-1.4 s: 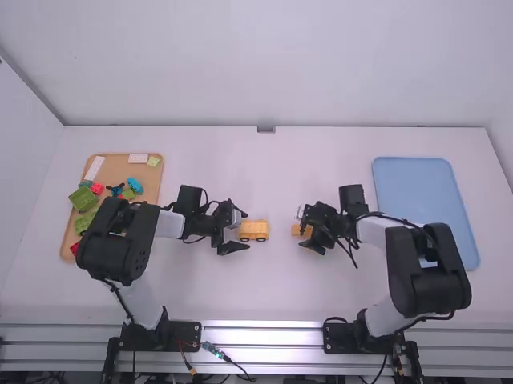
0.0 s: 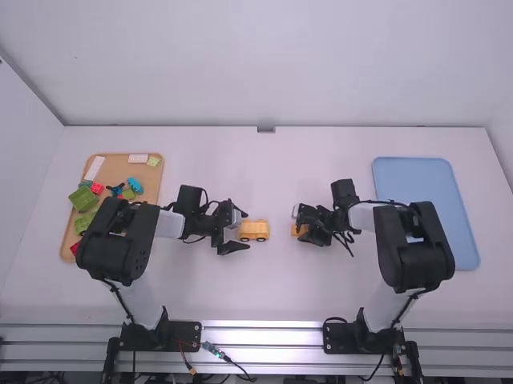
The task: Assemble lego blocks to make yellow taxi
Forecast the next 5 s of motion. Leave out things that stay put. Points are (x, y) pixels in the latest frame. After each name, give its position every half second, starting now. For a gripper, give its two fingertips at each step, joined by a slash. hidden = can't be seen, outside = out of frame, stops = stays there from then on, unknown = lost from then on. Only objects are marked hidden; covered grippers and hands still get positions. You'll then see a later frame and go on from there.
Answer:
yellow car roof block: (301, 230) (301, 230) (301, 230) (301, 230) (301, 230) (301, 229) (301, 229) (300, 230) (293, 228) (281, 225) (274, 219)
robot's right gripper: (299, 238)/(301, 223) (301, 236)/(304, 220) (299, 237)/(301, 222) (299, 237)/(301, 223) (302, 234)/(304, 224) (302, 236)/(304, 222) (300, 236)/(301, 222) (299, 234)/(300, 226) (292, 231)/(292, 222) (281, 229)/(280, 220) (276, 226)/(276, 217)

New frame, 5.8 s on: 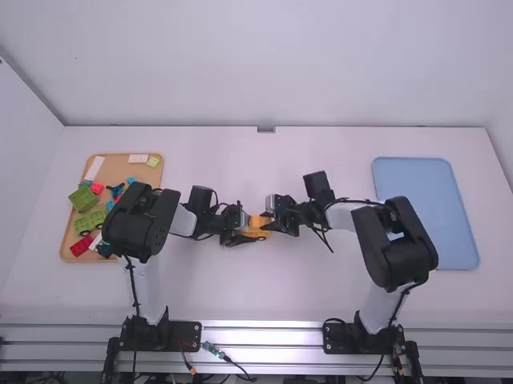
robot's right gripper: (261, 226)/(260, 218) (254, 228)/(253, 219) (252, 228)/(251, 220) (250, 227)/(249, 219) (250, 228)/(249, 219) (249, 228)/(248, 219) (249, 227)/(248, 219) (249, 227)/(248, 219) (249, 231)/(248, 221) (250, 234)/(250, 220) (256, 226)/(257, 201)

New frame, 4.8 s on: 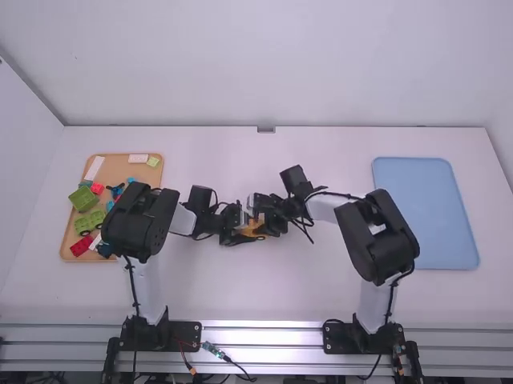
yellow wheeled car base: (253, 230) (253, 230) (253, 230) (253, 230) (252, 231) (252, 232) (256, 228) (298, 204) (378, 180) (403, 195) (406, 203)
yellow car roof block: (257, 225) (257, 225) (257, 225) (257, 225) (256, 226) (255, 227) (258, 223) (301, 200) (382, 176) (408, 191) (412, 199)
robot's left gripper: (255, 221)/(255, 238) (255, 221)/(256, 239) (254, 217)/(255, 244) (248, 219)/(250, 246) (233, 198)/(236, 228) (213, 192)/(220, 219) (214, 194)/(220, 222) (235, 197)/(237, 228) (244, 194)/(248, 224) (243, 194)/(248, 224) (240, 188)/(249, 216)
robot's right gripper: (254, 231)/(254, 212) (266, 224)/(268, 195) (277, 230)/(279, 200) (264, 237)/(266, 206) (258, 237)/(260, 208) (246, 244)/(247, 215) (246, 233)/(247, 217) (285, 212)/(291, 197) (367, 175)/(383, 166) (396, 191)/(413, 189) (389, 194)/(419, 194)

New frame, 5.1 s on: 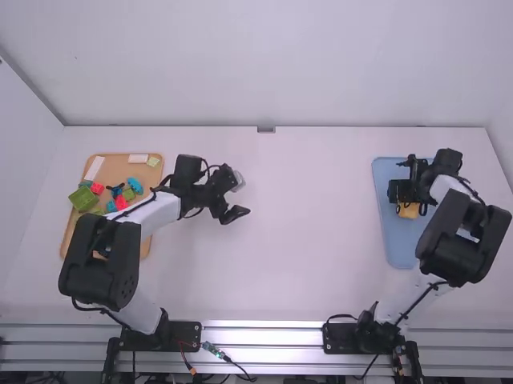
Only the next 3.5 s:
robot's left gripper: (237, 185)/(249, 211) (208, 180)/(236, 190) (189, 175)/(219, 180) (161, 187)/(184, 188) (167, 219)/(178, 219) (173, 237)/(174, 237) (169, 226)/(169, 226) (164, 220)/(164, 220)
robot's right gripper: (389, 192)/(419, 191) (361, 167)/(394, 162) (330, 166)/(360, 158) (350, 159)/(376, 158) (362, 159)/(377, 159) (368, 190)/(370, 190) (364, 219)/(364, 219) (362, 227)/(362, 227)

